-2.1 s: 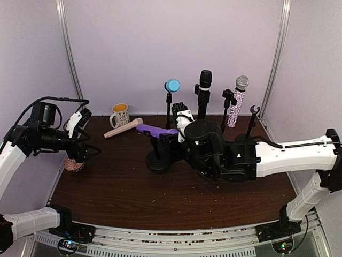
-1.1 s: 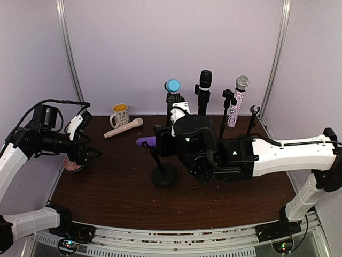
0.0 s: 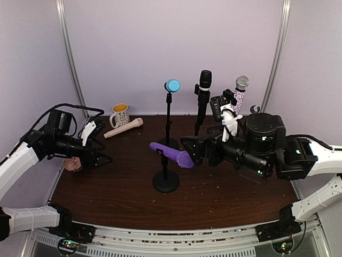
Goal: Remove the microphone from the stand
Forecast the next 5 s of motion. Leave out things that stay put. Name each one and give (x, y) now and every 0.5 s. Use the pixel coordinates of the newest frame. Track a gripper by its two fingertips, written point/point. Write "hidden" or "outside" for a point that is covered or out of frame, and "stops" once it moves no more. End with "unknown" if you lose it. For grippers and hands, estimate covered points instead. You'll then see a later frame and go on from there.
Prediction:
purple microphone: (173, 155) (173, 154) (174, 154) (175, 154) (174, 154) (165, 145) (155, 138) (146, 133) (139, 128) (138, 125) (140, 122)
short black microphone stand: (166, 173) (166, 173) (166, 173) (166, 173) (165, 172) (159, 170) (153, 171) (147, 173) (142, 175) (141, 175) (140, 171)
robot's left gripper: (106, 147)/(112, 160) (132, 154)/(138, 167) (151, 153)/(158, 165) (162, 154)/(168, 163) (167, 156)/(170, 159) (160, 155)/(161, 158) (150, 147)/(150, 150) (145, 150)/(145, 153) (143, 154)/(143, 156) (143, 155)/(143, 157) (142, 149)/(142, 150)
robot's right gripper: (181, 141)/(205, 129) (163, 166)/(187, 149) (173, 162)/(197, 147) (175, 162)/(196, 150) (177, 165)/(199, 152) (189, 170)/(209, 151) (156, 144)/(178, 117) (137, 139)/(158, 111) (132, 137)/(150, 113) (126, 131)/(142, 111) (131, 126)/(142, 112)

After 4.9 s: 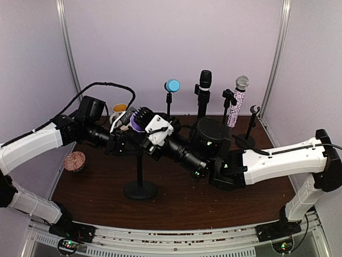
purple microphone: (140, 122) (143, 120) (144, 119) (155, 106) (194, 120) (225, 134) (184, 143) (131, 143) (124, 151) (124, 152) (114, 143)
short black microphone stand: (140, 171) (137, 168) (138, 164) (134, 159) (130, 158) (125, 157) (117, 153) (104, 164) (101, 167) (102, 166) (108, 160)
robot's left gripper: (142, 150)/(142, 151) (143, 146)/(142, 147) (143, 142)/(143, 144) (135, 143)/(136, 144) (131, 146)/(132, 147) (129, 138)/(131, 140) (123, 135)/(124, 137) (105, 148)/(106, 152) (103, 149)/(104, 153) (104, 149)/(105, 152) (110, 144)/(112, 147)
robot's right gripper: (130, 126)/(141, 112) (133, 125)/(144, 111) (133, 125)/(144, 110) (142, 95)/(159, 80) (193, 99)/(207, 96) (235, 127)/(243, 132) (197, 137)/(206, 141) (128, 128)/(136, 133) (132, 141)/(139, 147) (131, 140)/(141, 150) (137, 145)/(148, 154)

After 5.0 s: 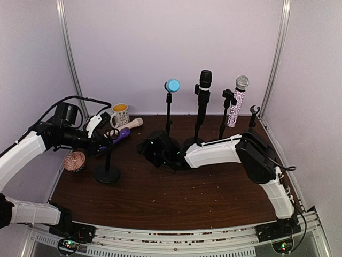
short black microphone stand: (108, 160) (117, 144) (130, 157) (137, 165) (137, 165) (141, 164) (186, 155) (232, 149) (255, 154) (256, 159) (256, 159)
robot's left gripper: (111, 144)/(113, 147) (119, 128)/(121, 131) (135, 136)/(137, 140) (121, 142)/(125, 157) (100, 134)/(106, 151) (97, 133)/(102, 148) (97, 129)/(102, 143) (97, 130)/(103, 143) (98, 130)/(103, 143) (98, 127)/(103, 141) (99, 125)/(105, 138)
robot's right gripper: (139, 146)/(150, 154) (169, 142)/(181, 148) (161, 146)/(178, 142) (145, 160)/(163, 152) (126, 163)/(140, 152) (128, 156)/(135, 150) (173, 147)/(177, 144) (235, 132)/(239, 132) (257, 138)/(262, 138) (256, 138)/(269, 140) (255, 124)/(277, 131)

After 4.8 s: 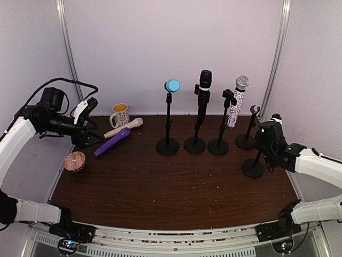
tall black microphone stand: (168, 127) (168, 127) (168, 127) (168, 127) (168, 127) (168, 127) (165, 128) (145, 136) (126, 143) (122, 144) (118, 147)
robot's left gripper: (98, 127)/(104, 140) (98, 122)/(105, 134) (81, 112)/(93, 120) (83, 116)/(94, 122) (84, 116)/(94, 122) (86, 116)/(95, 121) (88, 118)/(96, 123) (103, 121)/(109, 128) (111, 113)/(117, 118) (116, 116)/(118, 121) (116, 116)/(117, 118)
robot's right gripper: (259, 135)/(275, 139) (234, 118)/(258, 122) (197, 103)/(224, 104) (166, 100)/(192, 92) (160, 89)/(182, 82) (167, 84)/(180, 80) (160, 86)/(171, 81) (130, 95)/(142, 87) (107, 95)/(120, 86) (105, 93)/(119, 85) (102, 95)/(116, 87)

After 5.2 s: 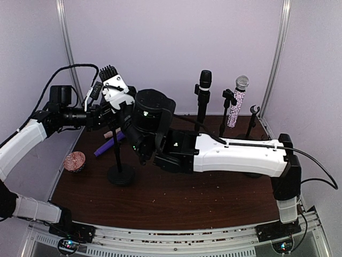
light blue microphone: hidden hidden hidden (169, 92) (192, 125) (145, 141) (130, 146) (123, 151) (124, 158) stops
tall black microphone stand: (118, 149) (119, 149) (121, 148) (123, 149) (121, 153) (117, 156) stops
robot's left gripper: (117, 116)/(117, 118) (120, 118)/(120, 120) (120, 118)/(121, 120) (116, 118)/(118, 119) (116, 123)/(117, 124) (112, 125)/(114, 127) (110, 127)/(111, 129) (110, 127)/(111, 129) (110, 127)/(111, 130) (110, 127)/(111, 130) (113, 126)/(114, 128)
robot's right gripper: (104, 95)/(118, 87) (114, 102)/(128, 93) (123, 108)/(139, 98) (168, 92)/(186, 87) (186, 125)/(199, 122) (136, 138)/(147, 136) (126, 142)/(135, 143) (125, 144)/(134, 149) (126, 149)/(140, 156) (132, 152)/(150, 159) (142, 150)/(160, 153)

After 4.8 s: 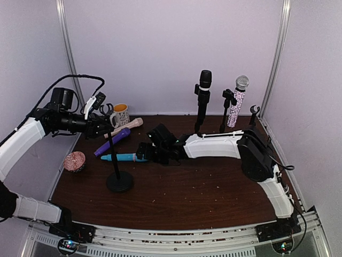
tall black microphone stand: (115, 156) (117, 160) (119, 169) (121, 174) (121, 174) (121, 174) (123, 173) (130, 177) (135, 181) stops
robot's left gripper: (112, 126)/(113, 129) (114, 133)/(113, 137) (115, 152)/(111, 158) (114, 141)/(104, 163) (98, 139)/(96, 163) (96, 143)/(96, 166) (97, 143)/(96, 165) (97, 141)/(97, 163) (97, 140)/(97, 161) (98, 140)/(98, 160) (98, 139)/(98, 158)
robot's right gripper: (138, 153)/(156, 157) (141, 146)/(157, 146) (128, 154)/(139, 157) (124, 164)/(133, 168) (122, 172)/(128, 176) (122, 169)/(125, 173) (125, 170)/(126, 171) (137, 166)/(138, 167) (142, 164)/(145, 166) (151, 164)/(164, 160) (134, 177)/(147, 163)

